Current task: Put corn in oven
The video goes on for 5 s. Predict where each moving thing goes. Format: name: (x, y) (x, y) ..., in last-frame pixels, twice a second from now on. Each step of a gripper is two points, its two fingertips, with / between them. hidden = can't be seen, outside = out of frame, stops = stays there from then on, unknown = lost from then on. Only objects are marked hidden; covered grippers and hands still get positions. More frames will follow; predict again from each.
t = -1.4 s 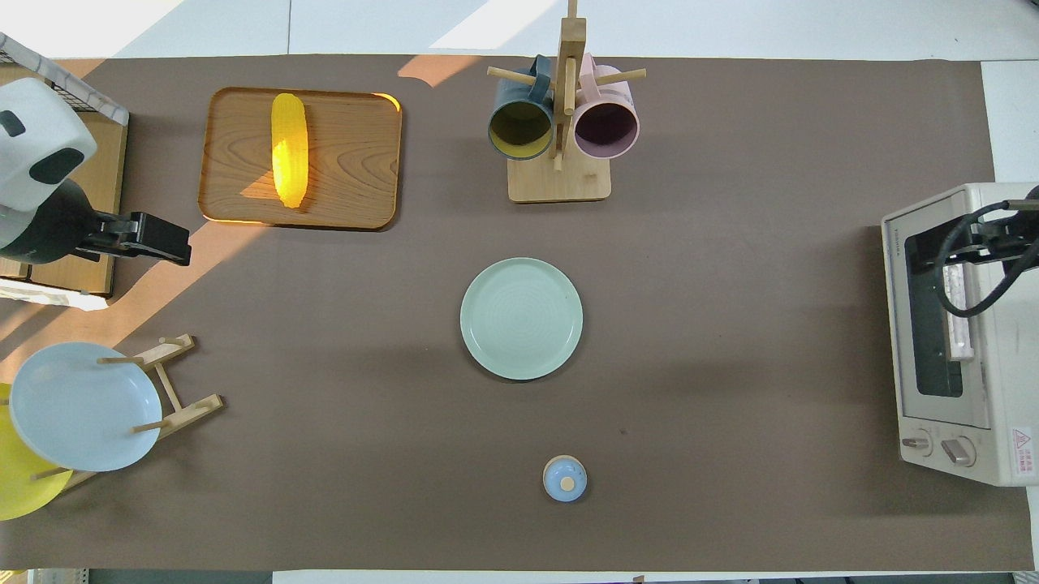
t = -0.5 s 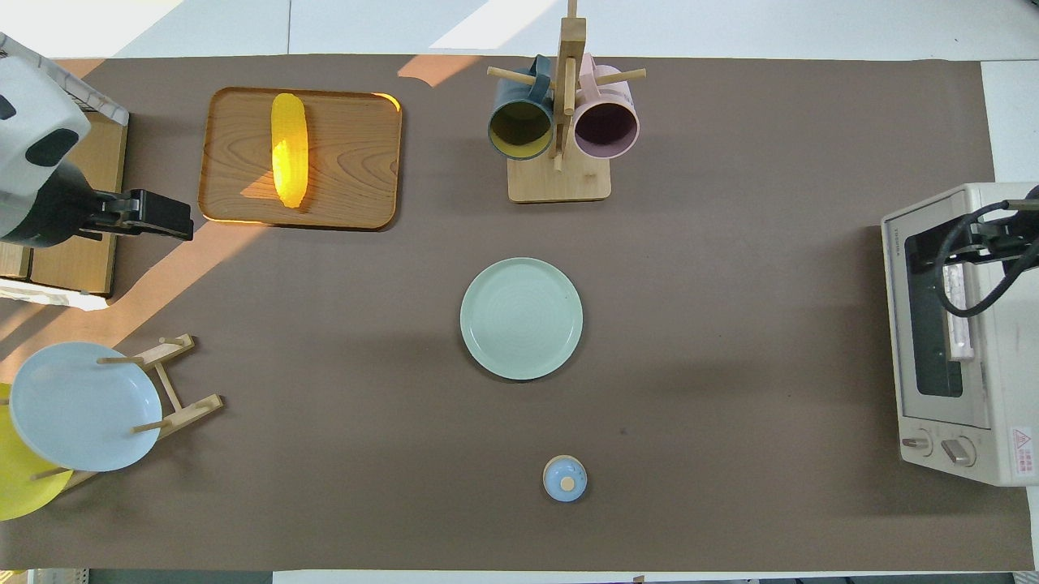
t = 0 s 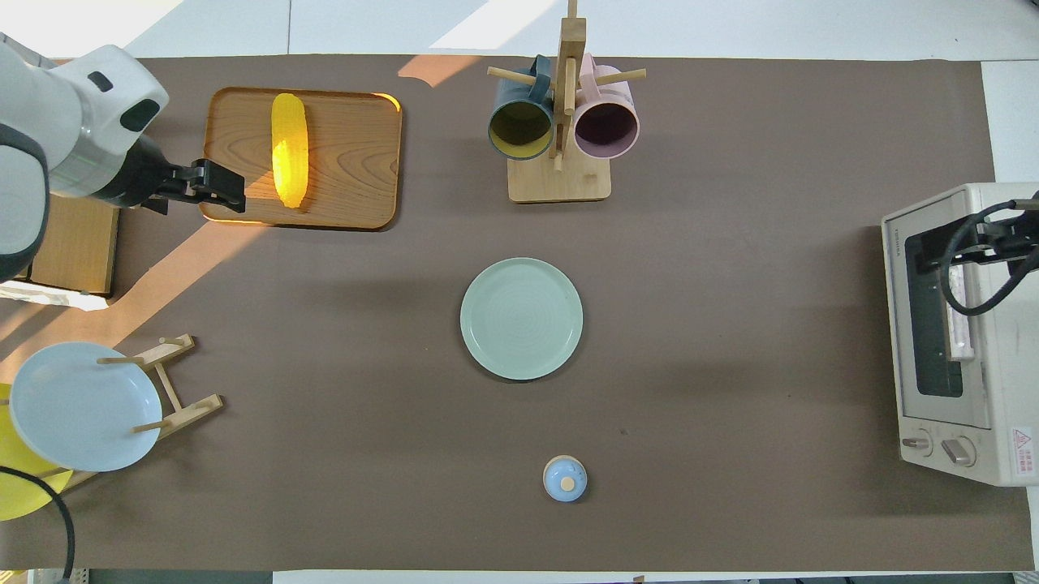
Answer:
yellow corn cob: (289, 149) (289, 149) (289, 149) (289, 149) (288, 149) (284, 146) (286, 161) (409, 243) (501, 308) (518, 317) (522, 318)
toaster oven door with glass window: (937, 308) (937, 308) (937, 308) (937, 308) (937, 308) (926, 309) (888, 311) (853, 316) (843, 318) stops
robot's left gripper: (237, 198)/(165, 201) (298, 156)/(239, 159) (308, 135)/(253, 133) (317, 141)/(263, 139) (309, 142)/(270, 139) (309, 135)/(276, 133) (301, 147)/(263, 149) (426, 225)/(387, 226) (522, 296)/(486, 296) (536, 304)/(502, 303) (537, 293)/(479, 294)
robot's right gripper: (1011, 265)/(924, 264) (991, 265)/(921, 264) (923, 288)/(920, 288) (947, 294)/(947, 294) (953, 303)/(953, 304) (938, 305)/(938, 305) (860, 307)/(859, 307) (790, 309)/(789, 309) (777, 310)/(777, 310) (772, 278)/(772, 278) (794, 251)/(761, 253)

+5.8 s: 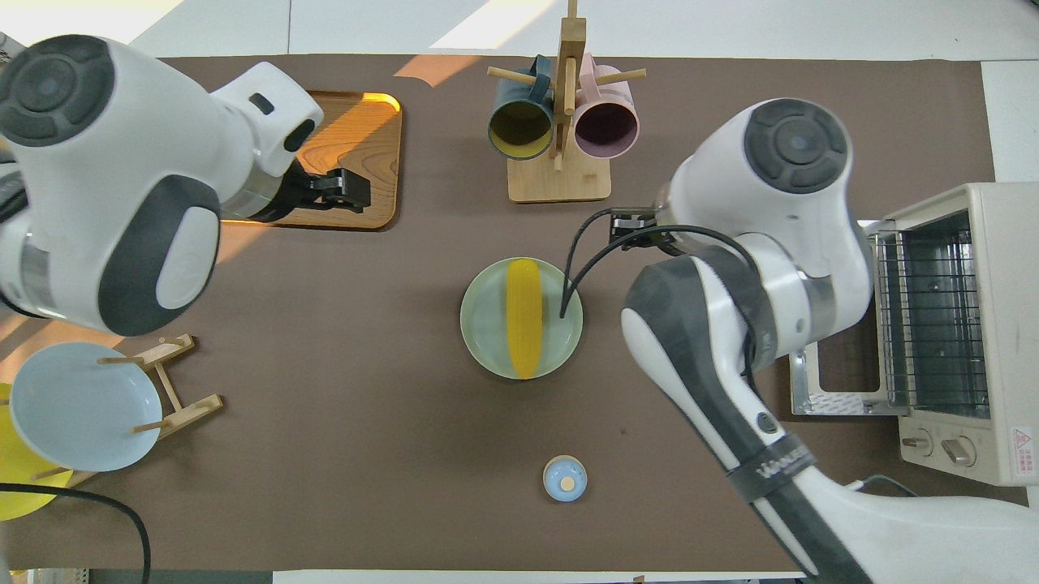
yellow corn cob: (523, 318) hidden (523, 318) (523, 318) (528, 318) (529, 320) (585, 308) (677, 285) (784, 272) (914, 298) hidden
pale green plate: (521, 318) (521, 318) (521, 318) (524, 316) (526, 319) (527, 320) (581, 308) (673, 285) (778, 272) (896, 298) hidden
robot's left gripper: (356, 199)/(284, 204) (216, 233)/(134, 238) (208, 274)/(124, 275) (204, 264)/(122, 261) (209, 266)/(127, 261) (202, 264)/(121, 261) (194, 263)/(112, 261) stops
robot's right gripper: (676, 245)/(630, 242) (529, 261)/(484, 255) (491, 287)/(448, 282) (474, 311)/(463, 310) (467, 312)/(466, 312) (470, 311)/(466, 311) (473, 313)/(469, 313) (535, 285)/(533, 286) (718, 250)/(716, 250) (841, 287)/(839, 287) (867, 301)/(865, 301)

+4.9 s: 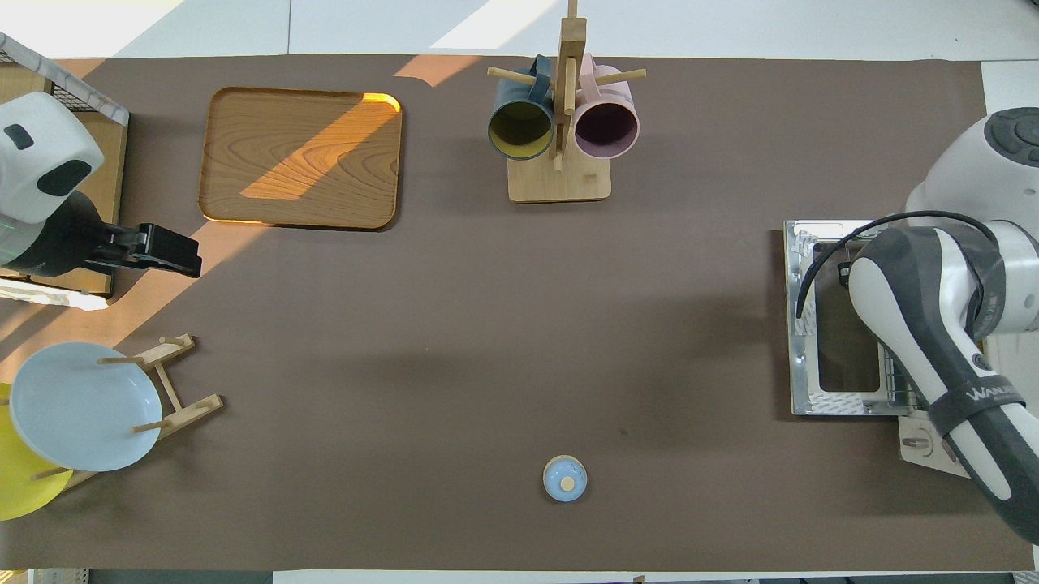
pale green plate: hidden hidden (922, 310) (922, 310) (922, 310) hidden hidden (985, 310) stops
toaster oven door with glass window: (843, 318) (843, 318) (843, 318) (843, 318) (843, 317) (870, 314) (919, 310) (937, 308) stops
robot's right gripper: (870, 298)/(868, 298) (875, 304)/(854, 304) (809, 277)/(809, 277) (765, 303)/(764, 303) (780, 308)/(779, 308) (809, 301)/(809, 301) (951, 291)/(950, 291) (972, 264)/(922, 266) (996, 246)/(906, 254) stops

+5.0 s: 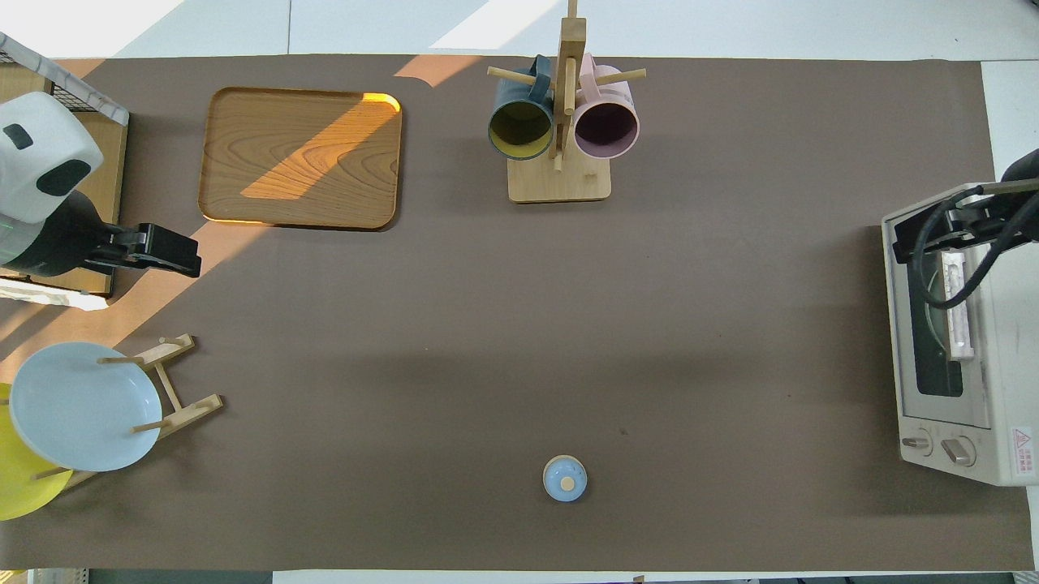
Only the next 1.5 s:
robot's right gripper: (994, 243)/(903, 253) (1005, 266)/(913, 275) stops

